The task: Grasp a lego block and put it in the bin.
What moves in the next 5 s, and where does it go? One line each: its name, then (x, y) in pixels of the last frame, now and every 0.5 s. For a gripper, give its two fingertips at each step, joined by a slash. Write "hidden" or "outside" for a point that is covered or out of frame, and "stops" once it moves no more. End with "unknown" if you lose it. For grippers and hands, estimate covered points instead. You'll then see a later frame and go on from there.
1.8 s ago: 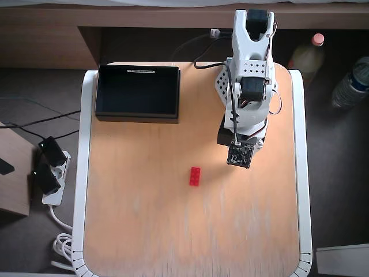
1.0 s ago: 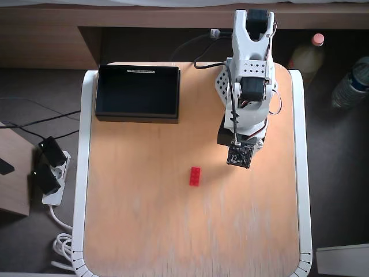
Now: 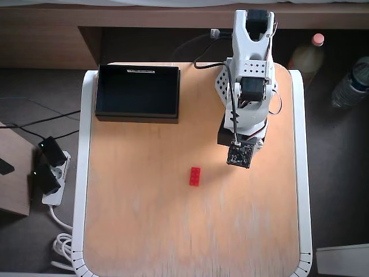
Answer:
white robot gripper: (235, 163)/(239, 164) (235, 163)/(239, 164) (236, 164)/(240, 165) (237, 165)/(241, 165) (237, 166)/(242, 166) (236, 165)/(247, 165) (226, 173)/(242, 173) (215, 178)/(235, 180) (198, 174)/(217, 176) (186, 168)/(204, 172) (184, 173)/(202, 177)

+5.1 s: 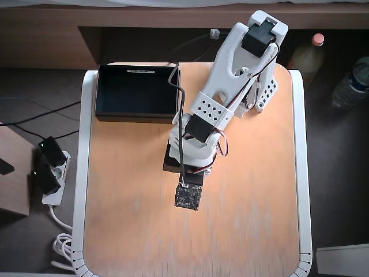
red lego block: hidden hidden hidden hidden (187, 177) hidden hidden hidden hidden (126, 80) (124, 83)
white robot gripper: (183, 175)/(201, 178) (184, 175)/(201, 178) (184, 175)/(200, 179) (186, 176)/(198, 178) (184, 175)/(194, 178) (177, 165)/(187, 169) (169, 149)/(178, 154) (156, 127)/(164, 134) (142, 104)/(147, 112) (128, 80)/(131, 90) (124, 78)/(128, 89)

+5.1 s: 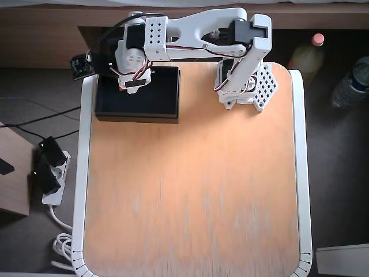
red lego block: (124, 83) (134, 95) hidden (134, 93) stops
white robot gripper: (124, 78)/(127, 90) (121, 85)/(127, 105) (123, 108)/(128, 123) (143, 144)/(148, 148) (201, 164)/(209, 166) (223, 171)/(231, 171) (227, 169)/(234, 168) (229, 166)/(235, 166) (229, 163)/(234, 163) stops

